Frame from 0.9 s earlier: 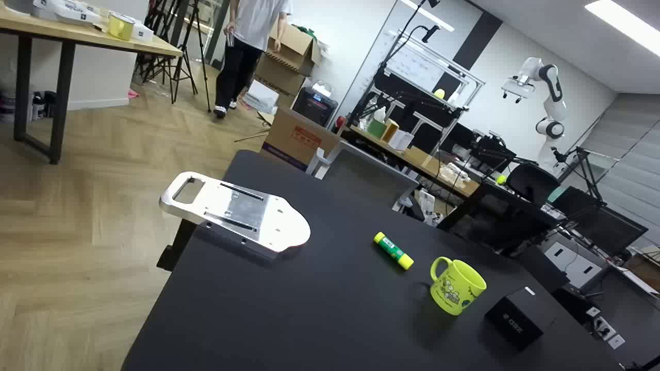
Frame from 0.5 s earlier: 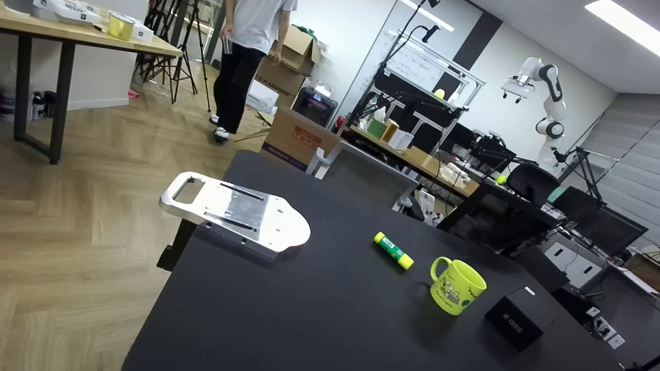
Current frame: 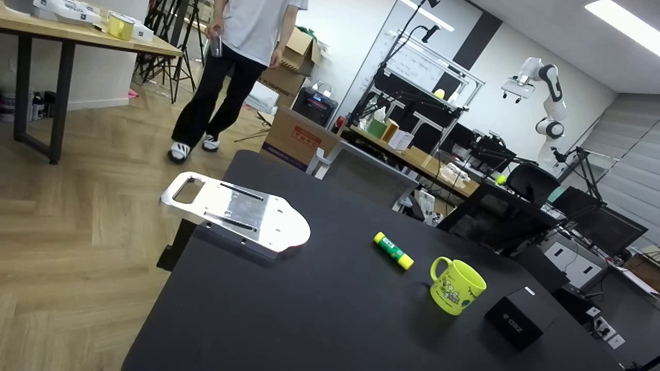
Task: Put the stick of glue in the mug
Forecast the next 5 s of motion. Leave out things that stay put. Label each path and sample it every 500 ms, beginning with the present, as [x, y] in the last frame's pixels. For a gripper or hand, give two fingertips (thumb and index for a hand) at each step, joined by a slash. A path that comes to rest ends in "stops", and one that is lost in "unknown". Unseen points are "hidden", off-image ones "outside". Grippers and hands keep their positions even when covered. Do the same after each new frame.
green and yellow glue stick: [394, 250] [394, 250] [394, 250] [394, 250] [394, 250] [394, 250] [394, 250] [394, 250] [408, 235] [426, 215] [459, 225]
black robot gripper: outside outside [557, 227]/[542, 217] [523, 212]/[511, 204] [501, 210]/[492, 200] [445, 226]/[447, 213] [415, 246]/[419, 227] [398, 258]/[403, 241] [410, 243]/[414, 231] [428, 222]/[431, 214] [464, 230]/[463, 223]
hand on the left: [220, 36]/[211, 40] [244, 62]/[236, 70] [313, 101]/[308, 112] [391, 147]/[385, 159] [467, 186]/[457, 200] [494, 216]/[496, 228] [521, 241]/[528, 254] [542, 263]/[549, 277] outside outside outside
hand on the right: [270, 65]/[273, 69] [280, 89]/[284, 94] [352, 127]/[358, 135] [445, 163]/[454, 170] [484, 186]/[488, 194] outside outside outside outside [557, 254]/[554, 264] outside

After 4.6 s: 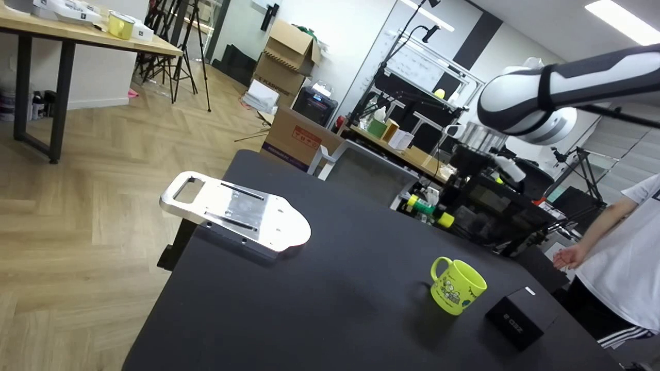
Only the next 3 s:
green and yellow glue stick: [430, 211] [466, 229] [502, 246] [519, 261] [497, 270] [476, 279] [463, 284]
black robot gripper: [432, 217]/[434, 210] [472, 233]/[470, 226] [511, 248]/[506, 241] [533, 257]/[524, 249] [518, 252]/[506, 240] [504, 246]/[488, 231] [495, 243]/[477, 226]

